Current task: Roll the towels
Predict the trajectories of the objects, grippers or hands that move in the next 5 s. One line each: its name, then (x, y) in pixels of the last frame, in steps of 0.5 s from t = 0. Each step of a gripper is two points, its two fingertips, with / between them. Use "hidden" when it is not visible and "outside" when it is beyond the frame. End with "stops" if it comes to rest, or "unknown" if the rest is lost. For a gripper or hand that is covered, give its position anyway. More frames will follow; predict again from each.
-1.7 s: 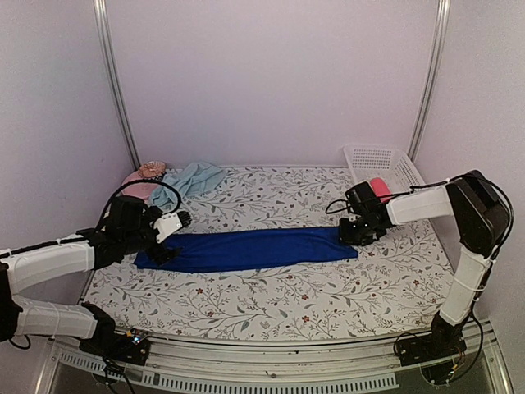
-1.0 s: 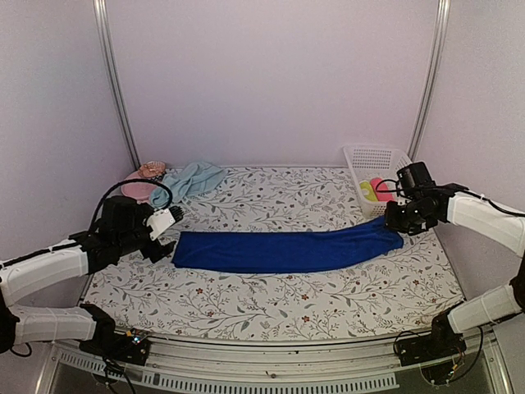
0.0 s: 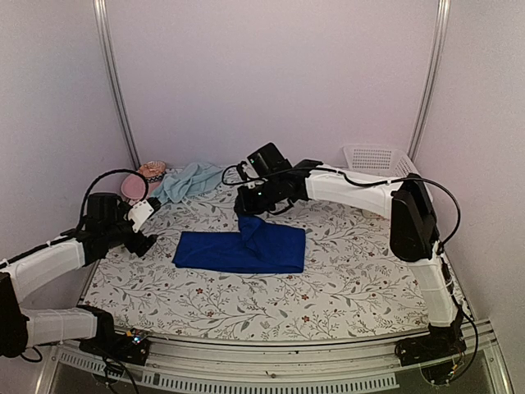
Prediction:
dark blue towel: (244, 249) (240, 249) (241, 246) (238, 248) (237, 250) stops
robot's left gripper: (137, 212)/(157, 237) (137, 212)/(156, 236) (137, 213)/(157, 237) (138, 215)/(158, 238) (139, 215)/(158, 239) (140, 216)/(160, 240) (141, 217)/(160, 240) (142, 219)/(161, 242) (165, 214)/(178, 232) (183, 225)/(189, 234) (182, 231)/(186, 237)
robot's right gripper: (237, 210)/(237, 210) (220, 219)/(220, 219) (229, 208)/(230, 208) (220, 217)/(221, 217) (214, 230)/(215, 230) (201, 232)/(202, 232) (193, 229)/(196, 229) (184, 229)/(193, 230) (242, 211)/(247, 211) (263, 230)/(265, 230) (271, 236)/(274, 236)

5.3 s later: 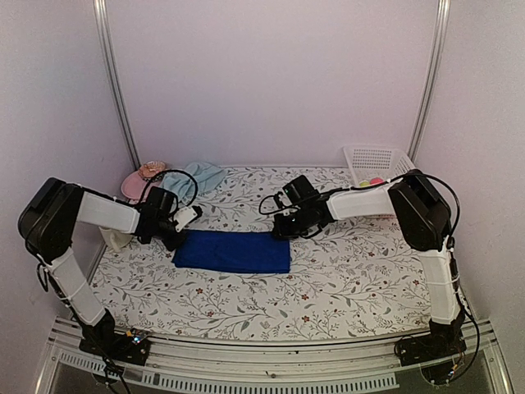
dark blue towel: (233, 251) (233, 251) (233, 251) (233, 252) (233, 252) (233, 252) (233, 252) (231, 254) (236, 266) (242, 275) (242, 275)
robot's left gripper: (179, 232)/(182, 237) (168, 220)/(177, 232) (180, 222)/(187, 235) (183, 245)/(188, 256) (174, 244)/(181, 261) (172, 218)/(186, 243) (178, 226)/(189, 243) (177, 220)/(190, 240) (164, 199)/(182, 222) (157, 202)/(175, 225) (150, 209)/(170, 232)
robot's right gripper: (274, 235)/(276, 235) (276, 233)/(278, 233) (275, 228)/(278, 228) (278, 234)/(280, 234) (279, 235)/(281, 234) (282, 229)/(290, 227) (283, 255)/(283, 255) (277, 272)/(277, 271) (271, 298)/(274, 297) (254, 308)/(267, 294) (213, 229)/(238, 208)

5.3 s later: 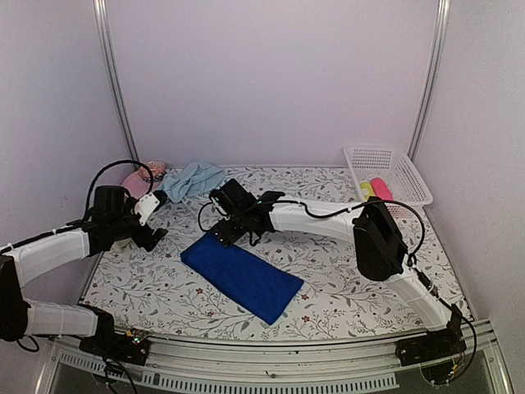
dark blue towel: (242, 275) (247, 267) (254, 257) (259, 247) stops
robot's left gripper: (147, 209)/(166, 232) (148, 210)/(167, 233) (148, 210)/(168, 233) (171, 212)/(185, 242) (211, 242)/(210, 279) (228, 271)/(222, 294) (234, 273)/(230, 286) (234, 282)/(234, 282) (231, 274)/(231, 274) stops
robot's right gripper: (219, 234)/(243, 215) (214, 243)/(237, 225) (236, 229)/(262, 219) (275, 209)/(301, 202) (295, 197)/(324, 186) (299, 231)/(328, 212) (318, 226)/(352, 207) (297, 263)/(318, 233) (281, 291)/(285, 260) (275, 293)/(278, 268) (278, 284)/(278, 284)

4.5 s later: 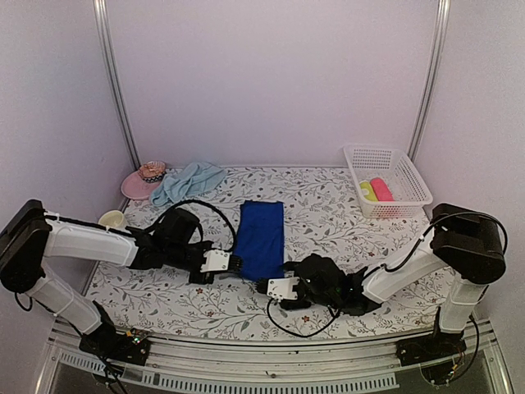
dark blue towel: (260, 243) (260, 243) (258, 253) stops
robot's left gripper: (231, 271)/(231, 271) (231, 271)/(231, 271) (224, 274)/(219, 294) (223, 284)/(217, 308) (229, 283)/(225, 303) (228, 290)/(227, 298) (229, 294)/(229, 294) (225, 292)/(225, 292) (227, 287)/(227, 287) (229, 283)/(229, 283) (229, 274)/(229, 281)
robot's right gripper: (275, 293)/(278, 268) (278, 284)/(278, 284) (273, 293)/(273, 293) (274, 297)/(274, 296) (277, 296)/(278, 296) (277, 296)/(277, 295) (279, 295)/(279, 295) (278, 288)/(278, 287) (283, 285)/(283, 285) (281, 285)/(281, 282) (282, 283)/(285, 274)

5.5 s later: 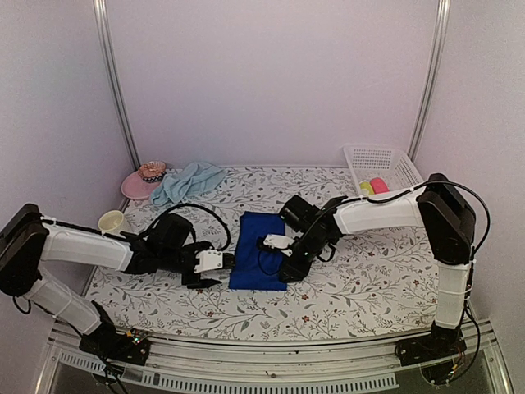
dark blue towel: (260, 253) (260, 252) (260, 252) (260, 252) (261, 252) (261, 253) (261, 253) (261, 253) (260, 253) (260, 261) (260, 267)
robot's left gripper: (220, 257)/(220, 282) (224, 268)/(221, 290) (232, 276)/(229, 293) (233, 276)/(232, 284) (231, 282)/(231, 283) (234, 285)/(234, 286) (234, 284)/(234, 284) (233, 284)/(233, 284) (233, 285)/(233, 285) (230, 291)/(229, 291) (227, 297)/(225, 301)
robot's right gripper: (282, 280)/(287, 269) (282, 278)/(289, 263) (282, 277)/(289, 263) (281, 276)/(289, 261) (282, 269)/(290, 251) (292, 301)/(294, 275) (286, 297)/(287, 275) (281, 296)/(280, 279) (278, 287)/(278, 283) (275, 298)/(275, 297) (275, 298)/(275, 297)

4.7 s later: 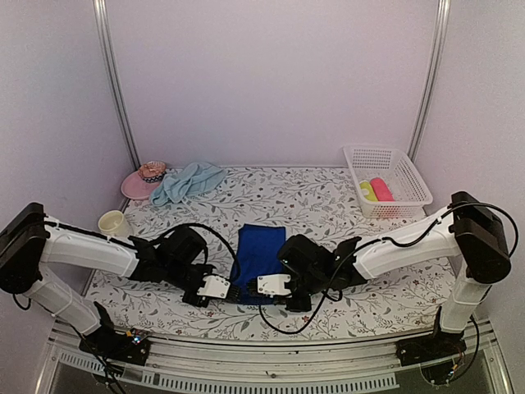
robot's left gripper: (226, 298)/(226, 298) (226, 291)/(223, 301) (227, 281)/(222, 299) (230, 280)/(227, 293) (237, 285)/(235, 294) (241, 293)/(239, 299) (240, 296)/(240, 296) (243, 293)/(243, 293) stops
robot's right gripper: (274, 301)/(274, 300) (277, 301)/(277, 300) (277, 301)/(277, 300) (277, 299)/(277, 298) (277, 297)/(277, 296) (277, 297)/(277, 296) (276, 297)/(278, 295) (281, 293)/(284, 283) (291, 290)/(294, 277) (279, 303)/(279, 289) (274, 299)/(274, 286)

